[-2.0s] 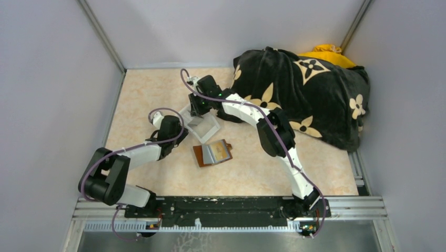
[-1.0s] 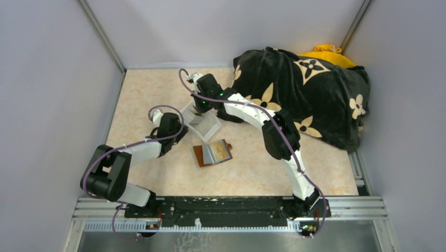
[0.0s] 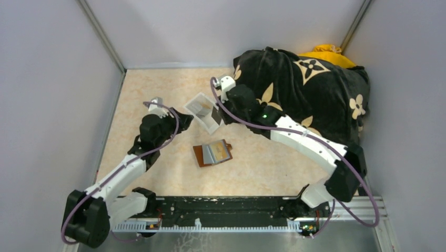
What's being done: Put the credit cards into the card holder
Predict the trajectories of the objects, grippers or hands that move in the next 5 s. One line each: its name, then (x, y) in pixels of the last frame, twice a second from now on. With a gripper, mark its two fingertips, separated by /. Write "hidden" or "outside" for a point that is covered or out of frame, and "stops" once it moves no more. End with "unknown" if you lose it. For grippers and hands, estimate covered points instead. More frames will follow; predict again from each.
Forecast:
black credit card: (217, 116) (223, 145) (220, 149) (218, 150) (219, 148) (219, 141) (219, 136) (220, 136) (220, 136) (223, 134) (225, 137)
robot's left gripper: (185, 118)/(192, 116) (203, 135)/(207, 138) (213, 144)/(216, 148) (216, 147)/(217, 149) (218, 146)/(218, 146) (214, 139)/(214, 139) (216, 135)/(216, 135) (217, 134)/(217, 134) (216, 137)/(217, 136) (211, 139)/(213, 138) (209, 143)/(210, 143)
robot's right gripper: (219, 112)/(219, 112) (229, 140)/(229, 140) (224, 143)/(224, 143) (223, 143)/(223, 143) (224, 140)/(226, 140) (227, 136)/(230, 135) (224, 132)/(227, 131) (221, 133)/(223, 133) (224, 134)/(224, 134) (225, 129)/(225, 129) (225, 135)/(225, 135)

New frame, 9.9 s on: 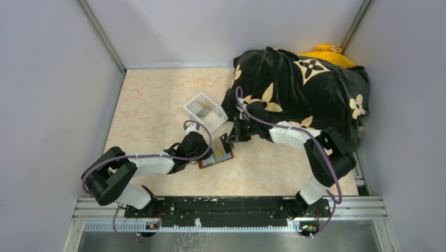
black credit card: (226, 143) (219, 147) (216, 150) (215, 153) (214, 156) (214, 156) (214, 155) (213, 155) (211, 153) (209, 152) (211, 149)
robot's left gripper: (212, 151)/(212, 151) (213, 151)/(213, 151) (207, 155)/(207, 155) (204, 156)/(205, 156) (196, 159)/(199, 158) (192, 163)/(196, 162) (191, 166)/(194, 165) (194, 163)/(197, 162) (196, 161)/(199, 160) (195, 162)/(198, 160) (189, 167)/(192, 166)
robot's right gripper: (227, 141)/(227, 141) (220, 143)/(220, 143) (216, 150)/(216, 150) (211, 154)/(211, 154) (211, 154)/(211, 154) (212, 151)/(212, 151) (212, 151)/(212, 151) (212, 151)/(212, 151) (209, 149)/(209, 149) stops

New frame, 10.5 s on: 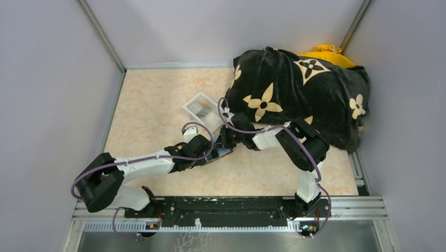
robot's right gripper: (213, 148)/(213, 148) (208, 150)/(212, 149) (209, 150)/(215, 149) (210, 150)/(216, 148) (210, 150)/(216, 148) (210, 150)/(216, 148) (211, 149)/(216, 148) (214, 149)/(219, 148) (216, 147)/(222, 145) (223, 144)/(223, 144) (223, 145)/(223, 145)

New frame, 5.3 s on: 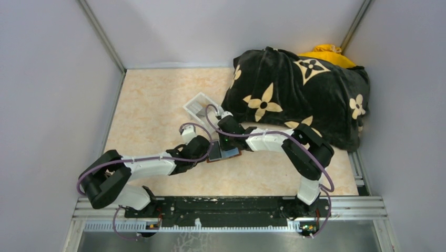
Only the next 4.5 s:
robot's left gripper: (205, 153)/(205, 153) (205, 153)/(205, 153) (202, 154)/(203, 154) (194, 148)/(200, 146) (177, 129)/(188, 124) (175, 124)/(186, 118) (175, 122)/(185, 117) (184, 124)/(190, 121) (191, 122)/(195, 119) (192, 122)/(196, 120)
robot's right gripper: (221, 147)/(221, 147) (220, 147)/(220, 147) (219, 148)/(220, 147) (215, 135)/(218, 133) (195, 105)/(203, 99) (197, 104)/(204, 99) (197, 105)/(204, 102) (196, 106)/(202, 104) stops

